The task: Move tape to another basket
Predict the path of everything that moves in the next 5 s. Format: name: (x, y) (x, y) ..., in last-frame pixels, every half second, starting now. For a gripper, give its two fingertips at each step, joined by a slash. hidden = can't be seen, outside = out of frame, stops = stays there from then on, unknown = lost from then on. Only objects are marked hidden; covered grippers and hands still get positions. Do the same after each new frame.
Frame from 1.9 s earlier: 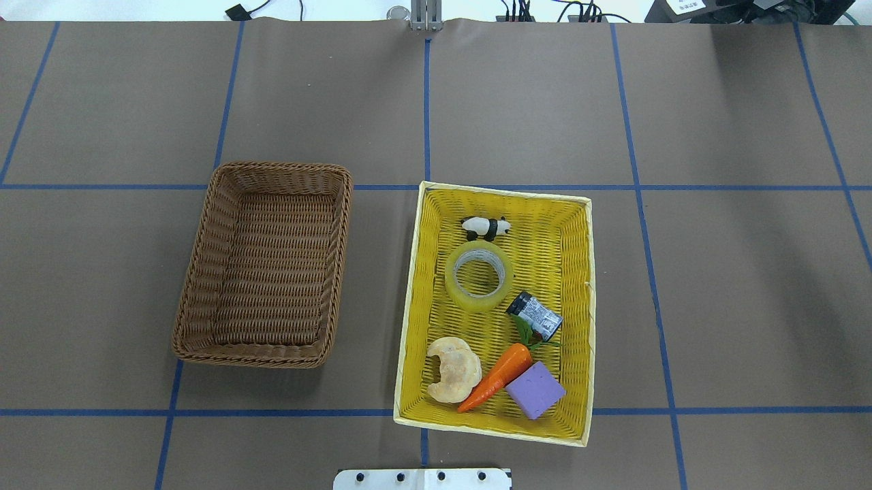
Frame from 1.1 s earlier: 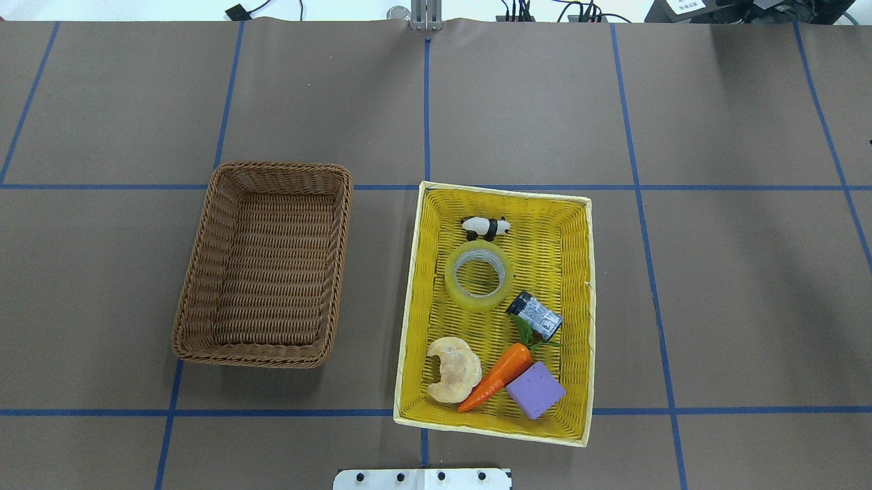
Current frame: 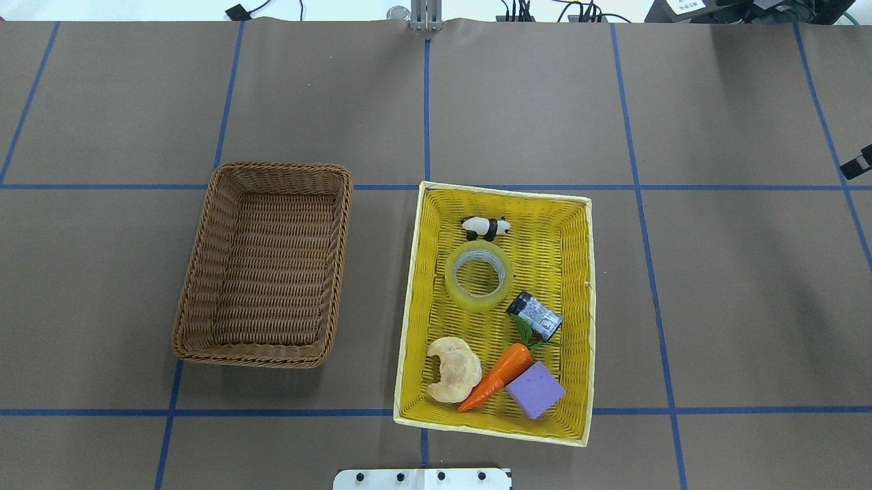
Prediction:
yellow tape roll: (478, 275) (478, 275) (478, 275) (478, 275) (478, 275) (478, 275) (477, 273) (468, 260) (453, 242) (426, 235) (390, 242)
robot's left gripper: outside outside outside outside outside outside outside outside outside (29, 183)/(69, 170) (150, 175)/(181, 150)
robot's right gripper: (846, 174)/outside (772, 186)/(813, 176) (614, 215)/(661, 216) (495, 250)/(545, 251) (480, 282)/(523, 272) (490, 280)/(529, 262) (495, 281)/(529, 266) (495, 274)/(506, 271) (469, 241)/(481, 242) (434, 244)/(445, 247) (402, 255)/(411, 262)

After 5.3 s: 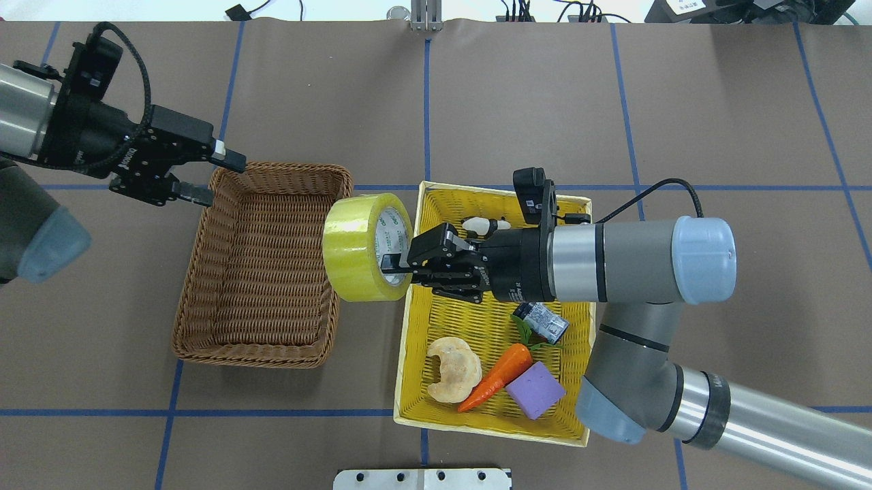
yellow tape roll: (368, 248) (365, 250) (362, 247) (348, 255) (339, 269) (331, 271) (324, 273) (300, 254) (274, 232) (248, 219) (223, 217)
robot's left gripper: (214, 197)/(243, 166) (287, 220)/(301, 165) (317, 253)/(314, 190) (324, 259)/(316, 197) (331, 262)/(324, 202) (336, 258)/(332, 213) (334, 251)/(331, 228) (327, 244)/(325, 229) (295, 205)/(295, 194) (260, 202)/(265, 195) (241, 184)/(249, 177)
robot's right gripper: (382, 264)/(389, 272) (379, 267)/(382, 277) (361, 268)/(364, 279) (352, 273)/(354, 284) (336, 298)/(339, 309) (328, 305)/(331, 317) (329, 291)/(336, 318) (369, 233)/(377, 283) (465, 189)/(477, 227) (581, 148)/(600, 165) (679, 143)/(706, 148)

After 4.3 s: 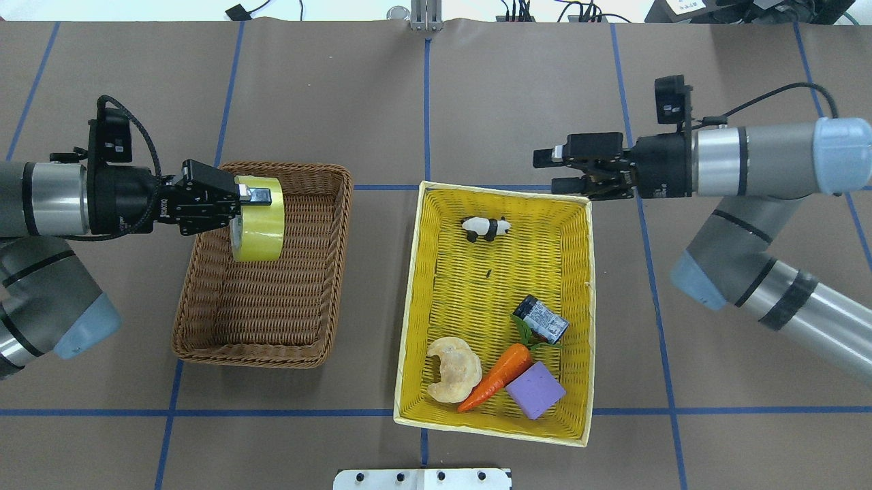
yellow tape roll: (258, 219) (233, 218) (208, 217) (222, 230) (245, 248) (251, 250) stops
robot's left gripper: (270, 205)/(273, 198) (249, 188)/(255, 181) (229, 197)/(240, 190) (248, 249)/(261, 245) (272, 249)/(285, 246) (277, 248)/(289, 246) (277, 250)/(289, 247) (274, 245)/(301, 240) (179, 219)/(235, 217) (32, 176)/(87, 189) outside
robot's right gripper: (533, 160)/(550, 185) (652, 146)/(674, 154) (721, 137)/(754, 135) (776, 139)/(815, 128) (783, 152)/(823, 139) (775, 163)/(815, 150) (771, 163)/(812, 151) (770, 162)/(811, 150) (780, 160)/(821, 149) (805, 156)/(848, 146) (851, 156)/outside

